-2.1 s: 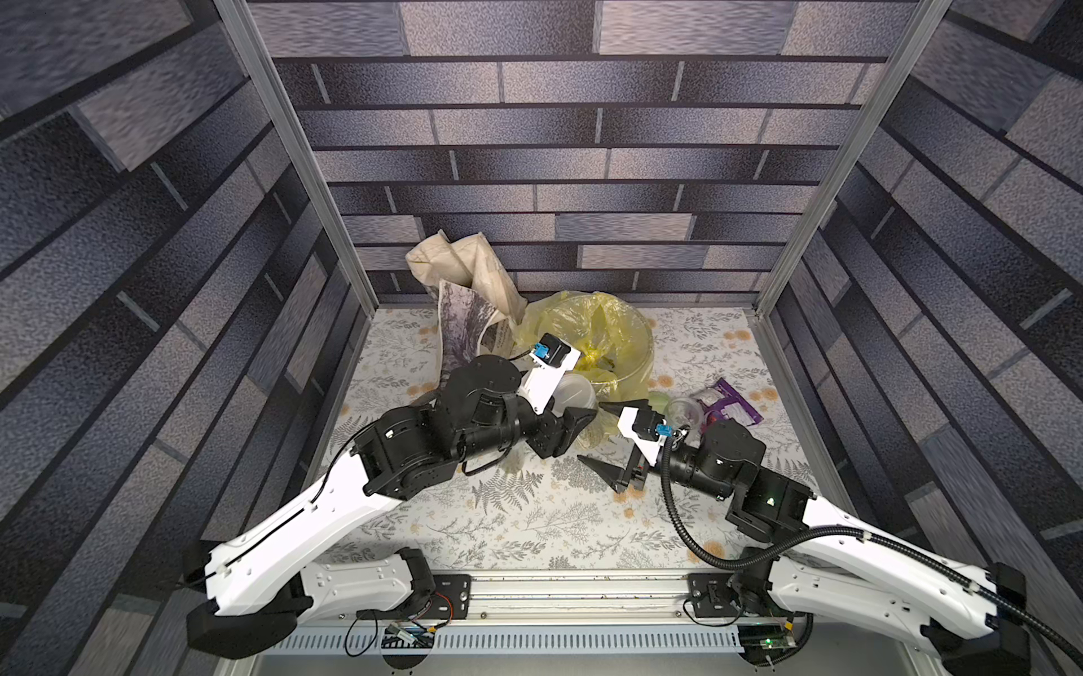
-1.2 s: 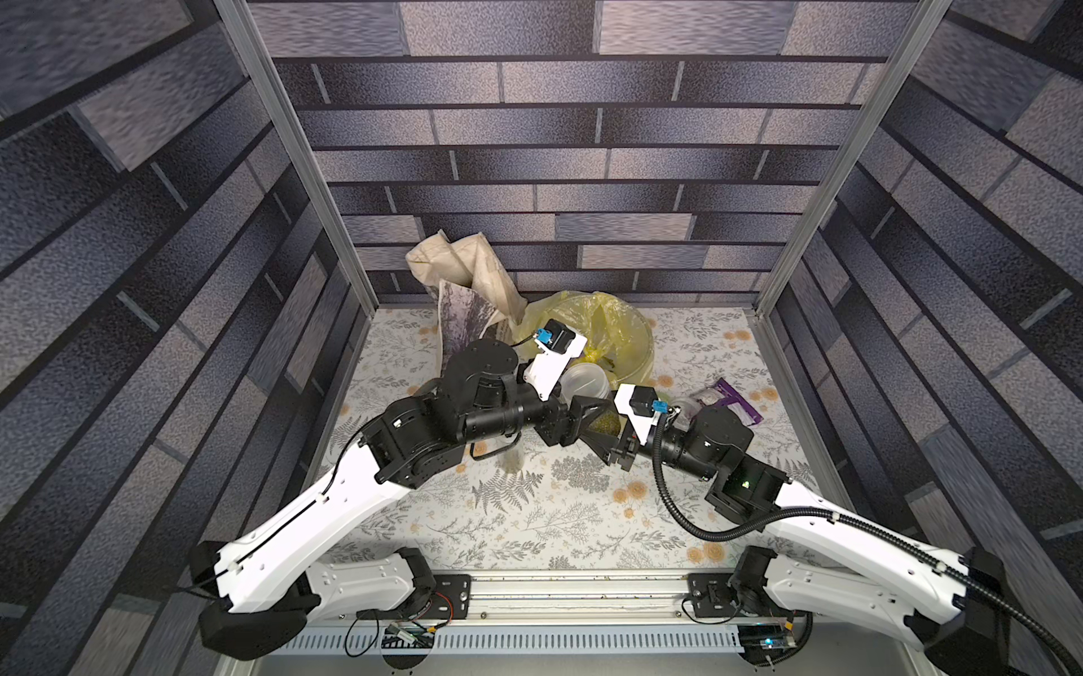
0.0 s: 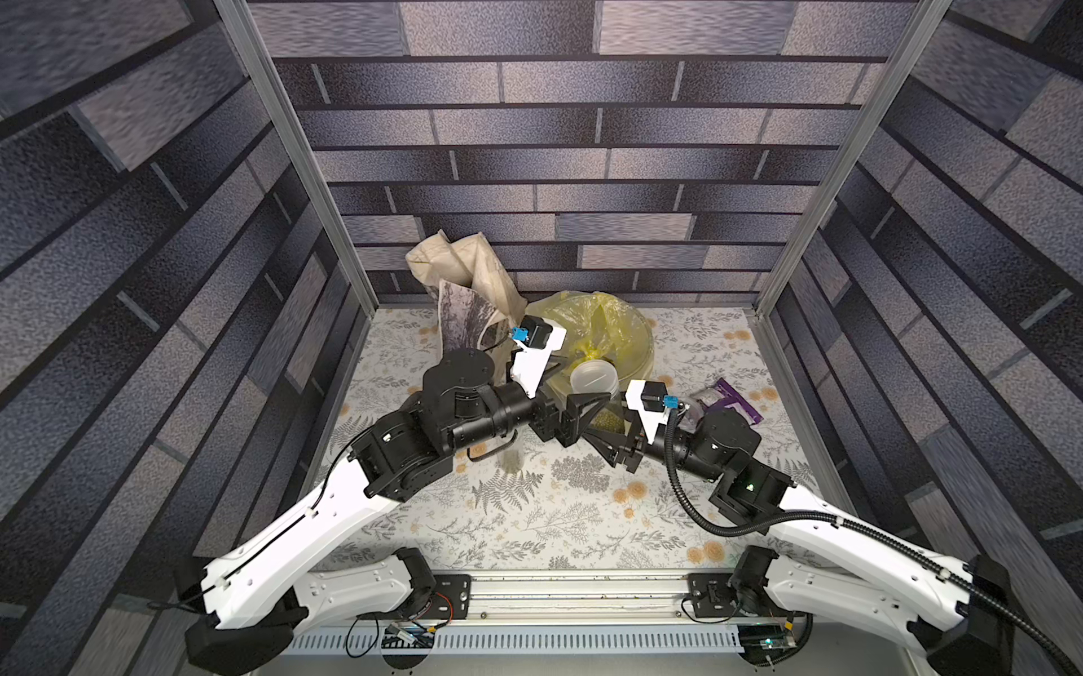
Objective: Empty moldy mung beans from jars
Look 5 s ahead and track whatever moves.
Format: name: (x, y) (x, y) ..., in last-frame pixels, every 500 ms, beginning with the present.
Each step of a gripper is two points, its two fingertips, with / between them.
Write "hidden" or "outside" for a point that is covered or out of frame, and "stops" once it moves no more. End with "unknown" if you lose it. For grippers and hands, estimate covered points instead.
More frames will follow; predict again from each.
clear jar of mung beans: (591, 404) (592, 404) (593, 404) (594, 403) (594, 401) (594, 400) (594, 396) (594, 389) (592, 379) (591, 367) (591, 360)
translucent jar lid: (594, 380) (596, 380) (596, 380) (596, 379) (596, 378) (595, 375) (593, 370) (591, 362) (587, 352) (582, 340) (577, 331)
robot's left gripper: (568, 362)/(608, 396) (573, 361)/(613, 395) (586, 360)/(623, 391) (592, 359)/(622, 386) (594, 359)/(623, 385) (597, 359)/(623, 381) (590, 355)/(618, 369) (584, 348)/(613, 358) (578, 340)/(609, 345) (575, 330)/(606, 330) (572, 328)/(600, 324)
robot's right gripper: (578, 426)/(592, 396) (579, 428)/(592, 397) (579, 430)/(592, 400) (579, 429)/(593, 398) (578, 426)/(592, 396) (578, 423)/(593, 394) (579, 412)/(598, 387) (580, 403)/(601, 377) (579, 392)/(602, 367) (579, 378)/(604, 355) (579, 374)/(606, 351)

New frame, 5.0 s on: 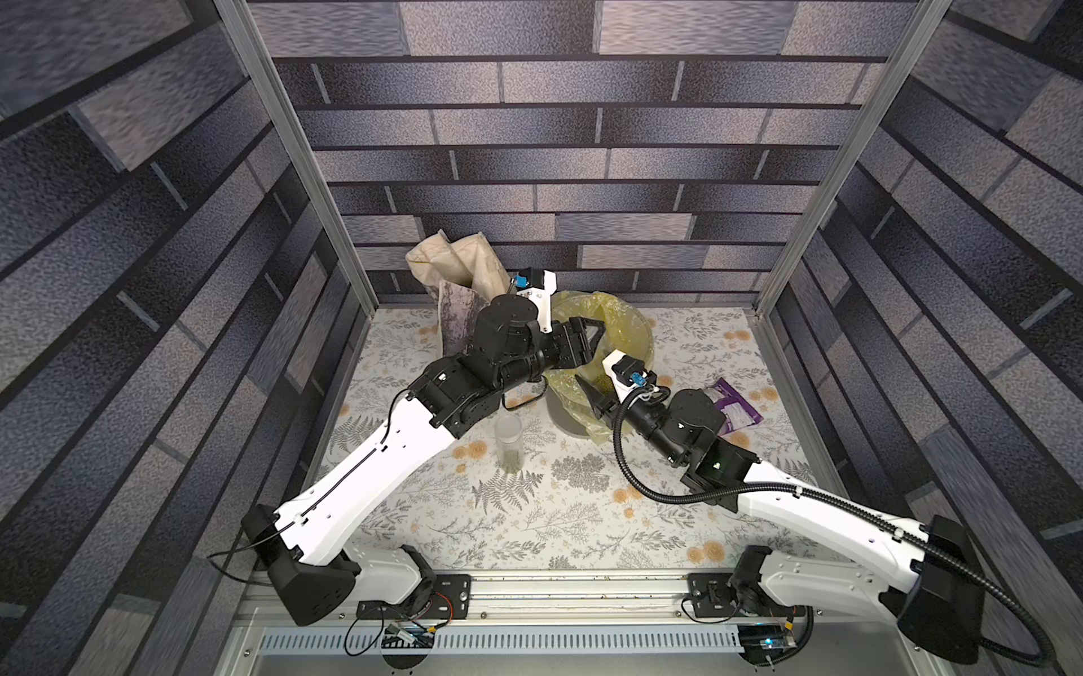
clear jar of mung beans: (591, 360) (591, 358) (591, 352) (607, 358) (614, 362) (614, 364) (612, 364) (607, 360) (604, 357) stops
translucent jar lid: (577, 331) (577, 328) (567, 306) (504, 325) hidden hidden hidden hidden hidden hidden hidden
robot's left gripper: (572, 328)/(600, 324) (573, 324)/(602, 320) (558, 301)/(589, 294) (507, 310)/(539, 304) (448, 374)/(482, 372) (439, 417)/(470, 413) (432, 427)/(472, 418) (418, 392)/(465, 381) (481, 372)/(524, 384) (546, 346)/(585, 364) (583, 333)/(620, 352)
robot's right gripper: (579, 374)/(606, 351) (582, 370)/(609, 348) (587, 364)/(615, 344) (597, 363)/(626, 343) (598, 375)/(626, 354) (598, 380)/(626, 359) (596, 382)/(623, 362) (592, 379)/(618, 360) (588, 375)/(612, 356) (582, 375)/(606, 356) (580, 377)/(603, 357)

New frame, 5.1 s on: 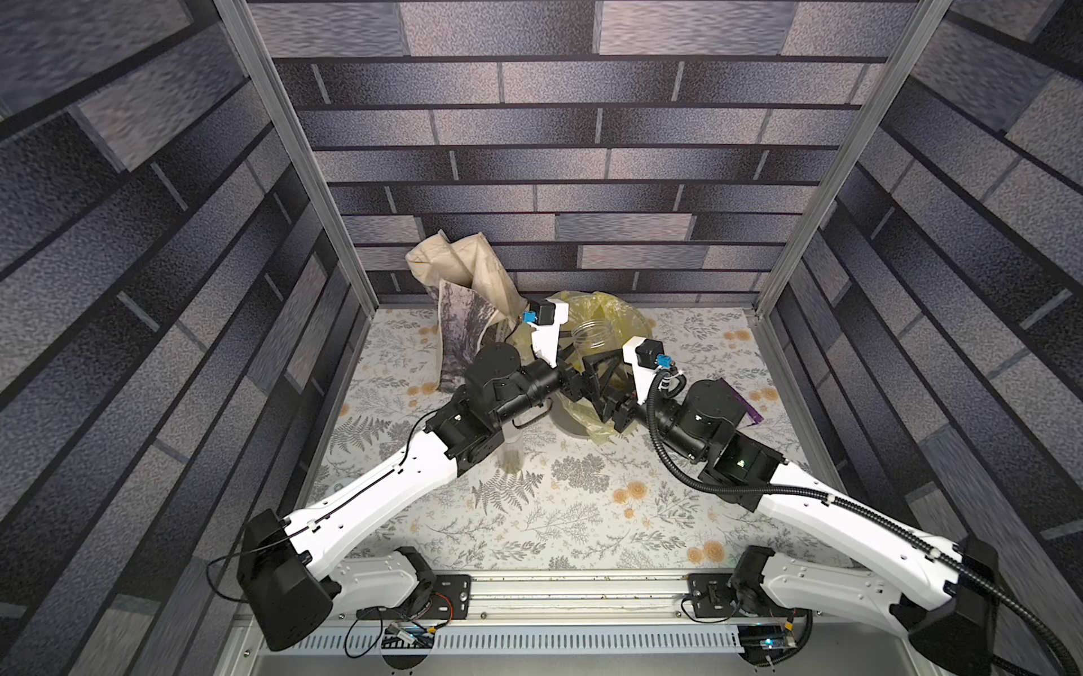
clear jar of mung beans: (599, 355) (597, 353) (589, 345) (560, 316) (571, 313) (580, 319) (582, 321) (590, 330) stops
robot's left gripper: (586, 333)/(622, 351) (598, 332)/(624, 344) (592, 330)/(617, 339) (560, 297)/(584, 298) (573, 297)/(593, 296) (576, 304)/(595, 302) (578, 305)/(595, 301) (585, 314)/(601, 310) (587, 319)/(603, 314) (581, 326)/(608, 318) (531, 325)/(568, 321)
robot's right gripper: (579, 378)/(602, 358) (579, 376)/(603, 355) (580, 377)/(608, 352) (578, 382)/(612, 348) (568, 368)/(604, 335) (571, 361)/(608, 330) (571, 359)/(608, 330) (570, 358)/(605, 330) (574, 353)/(601, 331) (570, 351)/(596, 331) (580, 353)/(606, 333)

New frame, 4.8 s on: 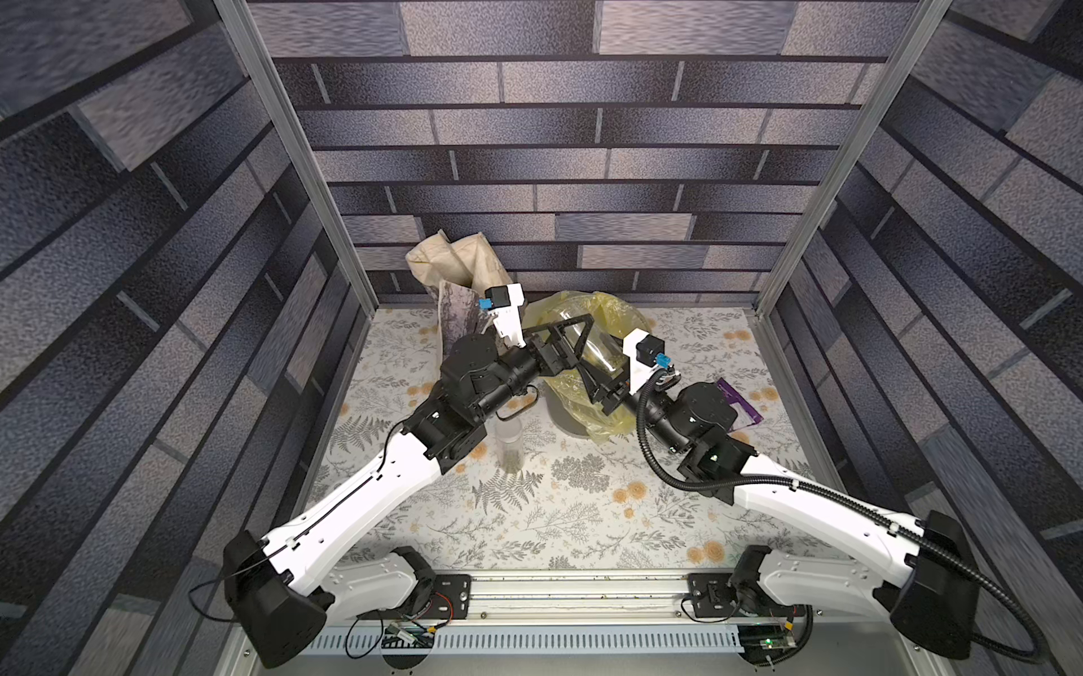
clear jar of mung beans: (589, 340) (594, 333) (596, 346) (599, 352) (604, 353) (613, 355) (620, 363) (631, 353) (632, 354) stops
robot's left gripper: (558, 324)/(590, 318) (504, 337)/(545, 335) (492, 356)/(533, 354) (482, 366)/(522, 364) (475, 365)/(514, 361) (486, 366)/(525, 363) (513, 345)/(548, 350) (557, 341)/(587, 347) (598, 338)/(627, 344) (619, 334)/(644, 337) (624, 331)/(647, 334)
robot's right gripper: (575, 356)/(600, 336) (588, 345)/(616, 325) (596, 352)/(622, 337) (602, 339)/(626, 326) (610, 348)/(634, 334) (620, 345)/(645, 330) (618, 368)/(640, 354) stops

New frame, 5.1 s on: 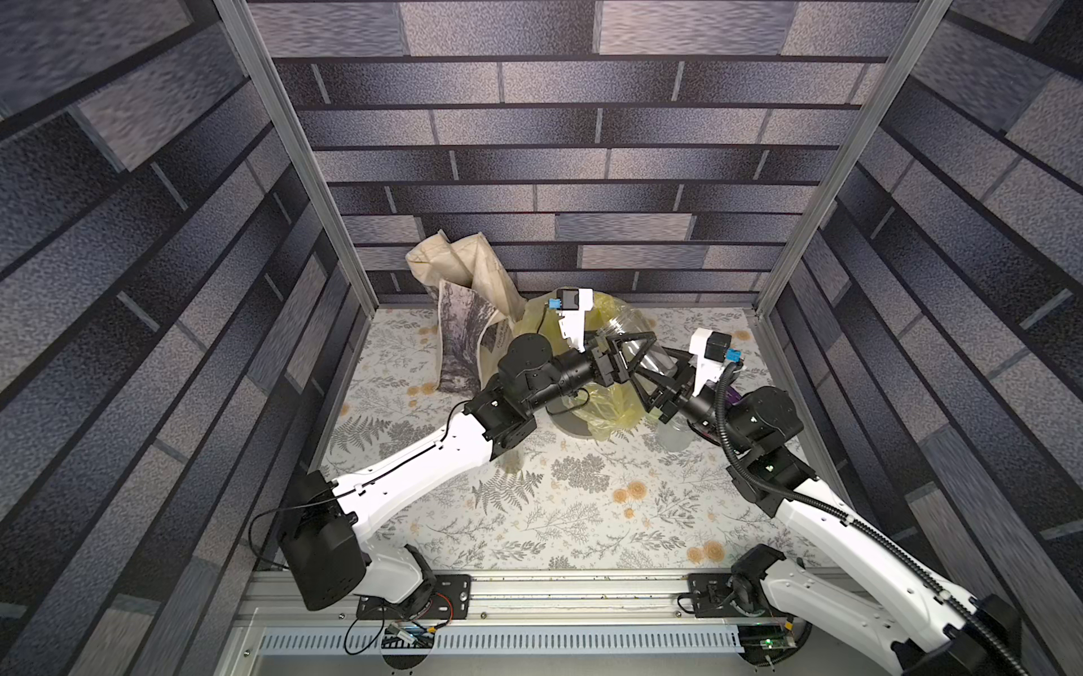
clear jar of mung beans: (640, 352) (638, 352) (636, 352) (635, 352) (635, 352) (635, 355) (633, 358) (591, 350) (530, 353) (470, 377) (440, 390)
robot's left gripper: (630, 334)/(655, 338) (637, 341)/(661, 345) (625, 336)/(652, 339) (626, 332)/(649, 334) (629, 333)/(650, 334) (630, 335)/(650, 337) (624, 335)/(645, 339) (599, 324)/(621, 328) (528, 325)/(558, 337) (454, 358)/(489, 366) (424, 385)/(455, 382)
robot's right gripper: (624, 365)/(640, 347) (623, 367)/(638, 349) (621, 367)/(637, 349) (621, 366)/(637, 347) (622, 368)/(639, 348) (621, 372)/(641, 351) (617, 376)/(644, 350) (620, 378)/(647, 351) (620, 380)/(649, 355) (621, 385)/(651, 359) (621, 392)/(651, 366)

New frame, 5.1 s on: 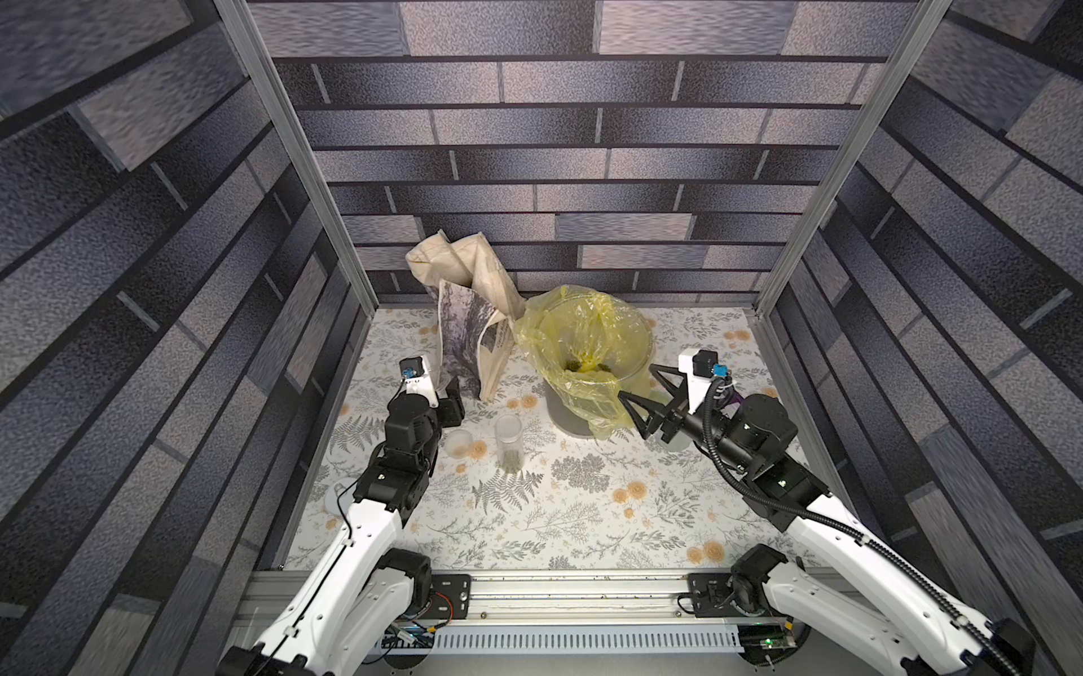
lidless clear jar with beans: (509, 443) (509, 443) (509, 443) (509, 443) (509, 443) (509, 443) (510, 442) (514, 441) (525, 439) (535, 439) (541, 438)
robot's left gripper: (426, 383)/(456, 380) (423, 383)/(452, 379) (407, 384)/(435, 378) (428, 384)/(457, 381) (438, 408)/(467, 403) (443, 428)/(471, 423) (450, 430)/(479, 425) (455, 427)/(484, 421) (475, 418)/(502, 414) (485, 416)/(512, 414) (493, 416)/(520, 416)

